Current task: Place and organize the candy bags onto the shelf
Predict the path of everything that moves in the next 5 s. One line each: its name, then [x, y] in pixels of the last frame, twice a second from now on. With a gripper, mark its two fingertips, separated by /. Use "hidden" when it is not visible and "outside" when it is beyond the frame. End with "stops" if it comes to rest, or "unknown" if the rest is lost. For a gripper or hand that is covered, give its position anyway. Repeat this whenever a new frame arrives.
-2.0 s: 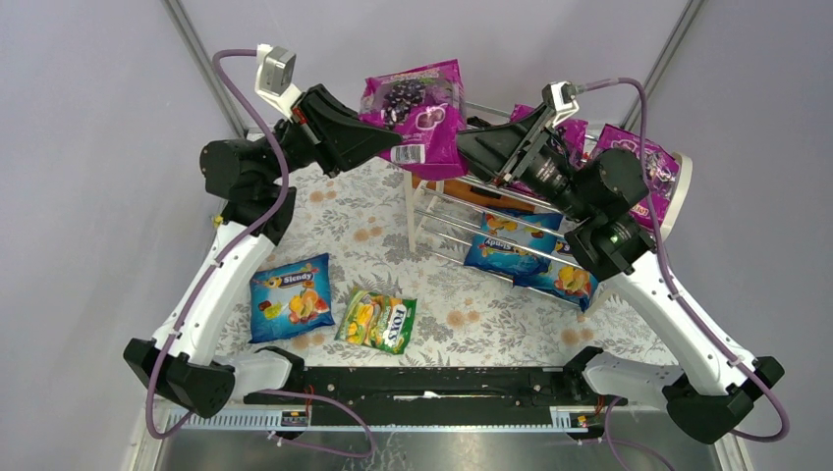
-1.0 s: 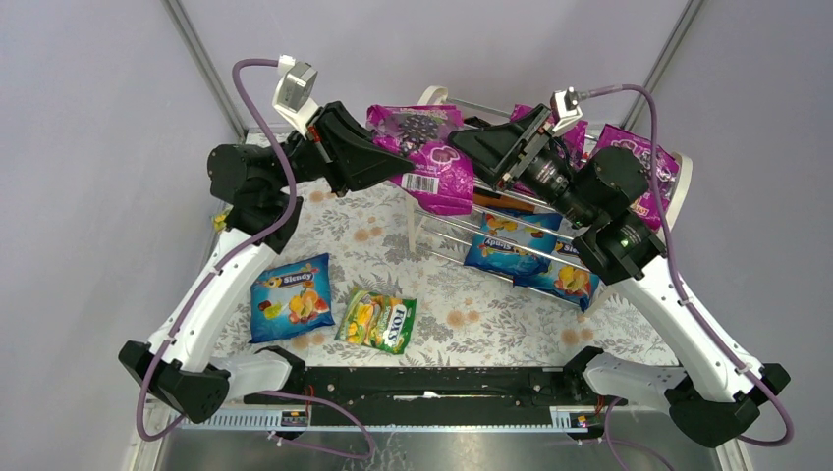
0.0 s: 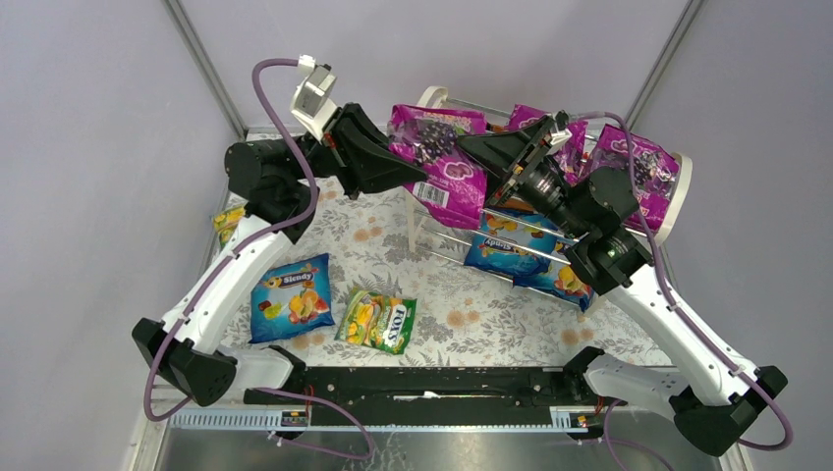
purple grape candy bag: [439, 163] [451, 161] [459, 144] [459, 125] [463, 111] [464, 116] [469, 121] [471, 118] [470, 118] [470, 118] [462, 123]
robot's left gripper: [428, 167]/[428, 169] [438, 173]/[436, 178] [413, 130]/[430, 156] [313, 134]/[354, 139] [309, 139]/[349, 138] [317, 141]/[355, 141] [321, 142]/[359, 143] [326, 141]/[363, 143] [332, 143]/[367, 145] stops
robot's right gripper: [457, 139]/[447, 164] [462, 141]/[458, 153] [475, 124]/[478, 135] [462, 104]/[472, 113] [473, 89]/[482, 101] [459, 81]/[485, 104] [468, 79]/[503, 93] [498, 85]/[530, 93] [475, 110]/[503, 118] [484, 110]/[509, 120] [482, 126]/[494, 131]

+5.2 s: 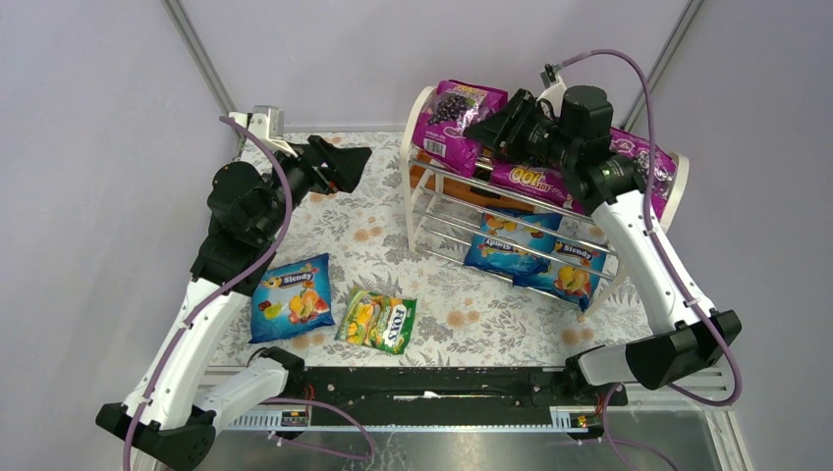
green and yellow candy bag: [376, 320] [376, 320] [376, 320] [376, 320] [376, 320] [383, 318] [408, 310] [430, 303] [431, 302] [428, 301] [423, 304]
robot's left gripper: [334, 144]/[368, 147] [335, 145]/[369, 148] [336, 144]/[369, 147] [336, 145]/[369, 147] [338, 215]/[371, 211] [356, 311]/[389, 303] [398, 295]/[429, 297] [390, 307]/[420, 298] [407, 327]/[422, 308] [406, 310]/[406, 309] [398, 306]/[398, 306]
robot's right gripper: [463, 133]/[471, 139] [486, 127]/[505, 136] [492, 121]/[502, 125] [488, 118]/[509, 124] [510, 266]/[529, 235] [501, 322]/[509, 289] [493, 309]/[506, 289] [486, 304]/[502, 293] stops

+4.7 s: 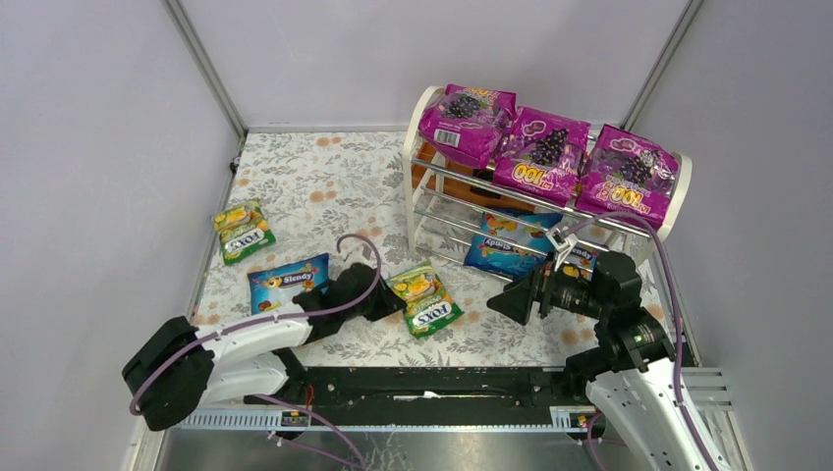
green and yellow candy bag: [426, 301] [420, 307] [426, 304] [431, 296] [441, 276] [526, 275] [508, 263] [493, 271] [456, 265] [422, 258] [410, 258]
robot's left gripper: [404, 303]/[404, 303] [391, 314]/[402, 309] [402, 317]/[416, 304] [410, 299]/[410, 299] [440, 275]/[440, 275] [524, 265]/[524, 265] [513, 247]/[513, 247] [493, 258]/[493, 258] [462, 253]/[462, 253] [417, 248]/[417, 248] [412, 252]/[412, 252]
robot's right gripper: [487, 301]/[503, 288] [489, 304]/[504, 290] [489, 303]/[505, 288] [503, 303]/[518, 279] [532, 289]/[556, 262] [546, 286]/[574, 262] [548, 290]/[576, 267] [511, 296]/[533, 273] [481, 301]/[496, 274] [425, 313]/[449, 277] [405, 292]/[428, 261]

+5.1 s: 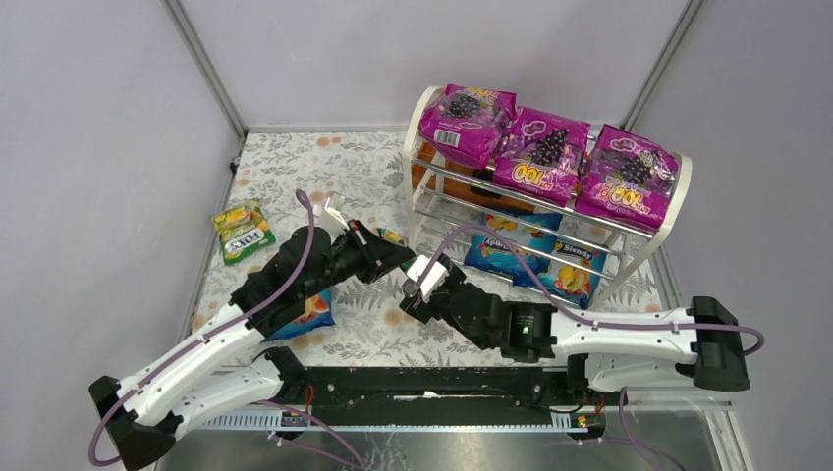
green and yellow candy bag: [406, 258] [406, 248] [428, 231] [458, 212] [461, 197] [462, 184] stops
robot's left gripper: [413, 252]/[413, 252] [413, 246]/[413, 246] [350, 178]/[381, 174] [290, 184]/[331, 179] [271, 185]/[311, 177] [272, 185]/[312, 176] [274, 184]/[312, 175] [277, 184]/[316, 176] [281, 185]/[319, 177] stops
robot's right gripper: [405, 288]/[424, 262] [410, 266]/[417, 258] [431, 257]/[438, 250] [461, 227]/[467, 221] [466, 204]/[470, 199] [471, 192]/[478, 182] [458, 216]/[478, 187] [464, 220]/[479, 202] [454, 211]/[458, 206] stops

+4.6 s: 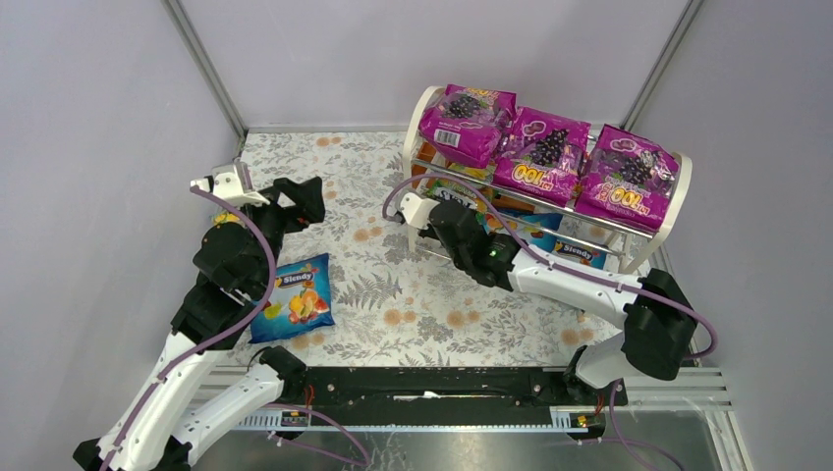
green and yellow candy bag: [243, 230] [243, 230] [243, 230] [243, 230] [243, 230] [243, 230] [245, 228] [262, 221] [343, 214] [376, 275] [388, 298]
robot's left gripper: [281, 184]/[319, 177] [284, 183]/[322, 175] [286, 185]/[324, 175] [300, 191]/[341, 181] [285, 223]/[321, 206] [253, 237]/[280, 220] [253, 235]/[274, 226] [271, 227]/[271, 227] [347, 225]/[347, 225] [386, 287]/[386, 287] [374, 273]/[408, 272]
robot's right gripper: [449, 209]/[453, 201] [454, 209]/[460, 200] [457, 213]/[463, 204] [434, 263]/[460, 229] [447, 303]/[473, 269] [456, 313]/[479, 279] [453, 313]/[476, 279] [458, 308]/[483, 276] [461, 304]/[489, 276] [456, 303]/[487, 278] [441, 300]/[472, 272]

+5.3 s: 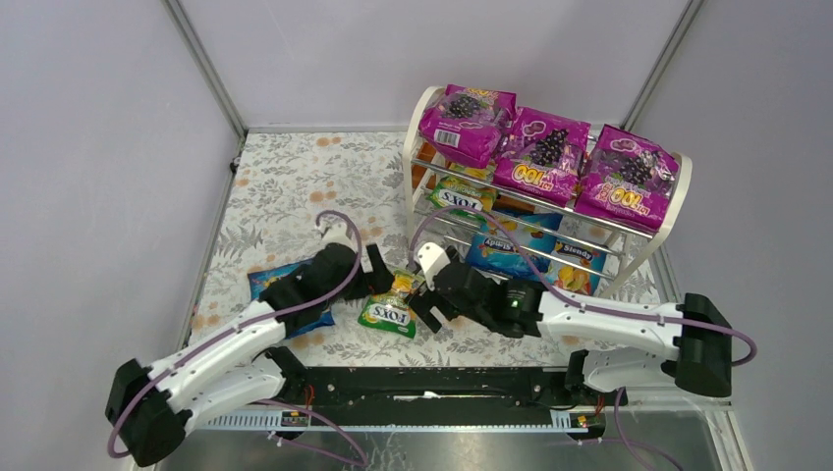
green and yellow candy bag: [392, 303] [393, 301] [401, 303] [403, 303] [405, 295] [405, 289] [404, 289] [406, 289] [431, 276] [466, 258] [484, 248]
robot's left gripper: [359, 282]/[392, 277] [368, 315]/[391, 309] [383, 309]/[385, 308] [384, 330]/[397, 324] [395, 323]/[395, 323] [400, 309]/[400, 309] [396, 312]/[396, 312] [394, 304]/[394, 304] [340, 263]/[371, 261] [309, 227]/[348, 225] [311, 215]/[351, 214]
robot's right gripper: [421, 308]/[446, 277] [405, 312]/[429, 280] [406, 317]/[426, 282] [406, 315]/[426, 281] [407, 325]/[421, 288] [411, 321]/[414, 284] [406, 307]/[407, 280] [403, 295]/[403, 289] [412, 294]/[413, 288] [461, 263]/[464, 257] [516, 241]/[520, 235]

